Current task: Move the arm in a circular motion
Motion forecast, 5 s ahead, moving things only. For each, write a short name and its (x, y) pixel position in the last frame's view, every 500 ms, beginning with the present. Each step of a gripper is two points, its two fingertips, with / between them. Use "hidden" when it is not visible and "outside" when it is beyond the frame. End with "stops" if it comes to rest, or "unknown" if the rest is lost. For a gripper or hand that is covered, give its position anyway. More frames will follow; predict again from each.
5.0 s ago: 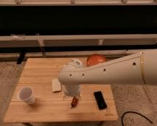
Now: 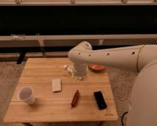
robot's right gripper: (72, 80)/(86, 78) (71, 78)/(86, 76) (71, 76)/(85, 74) (70, 74)/(84, 71) (68, 71)/(81, 68) (65, 69)/(78, 66) (60, 67)/(72, 63) (56, 67)/(68, 62) (51, 69)/(64, 64) (51, 70)/(63, 64) (49, 71)/(62, 65)

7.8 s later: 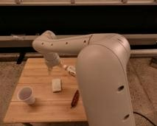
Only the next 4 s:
robot's right gripper: (49, 73)/(63, 67) (45, 74)/(58, 68) (38, 81)/(51, 73) (35, 88)/(48, 79) (33, 96)/(47, 84) (39, 100)/(52, 89) (45, 103)/(60, 93) (52, 104)/(67, 95) (55, 103)/(70, 95)

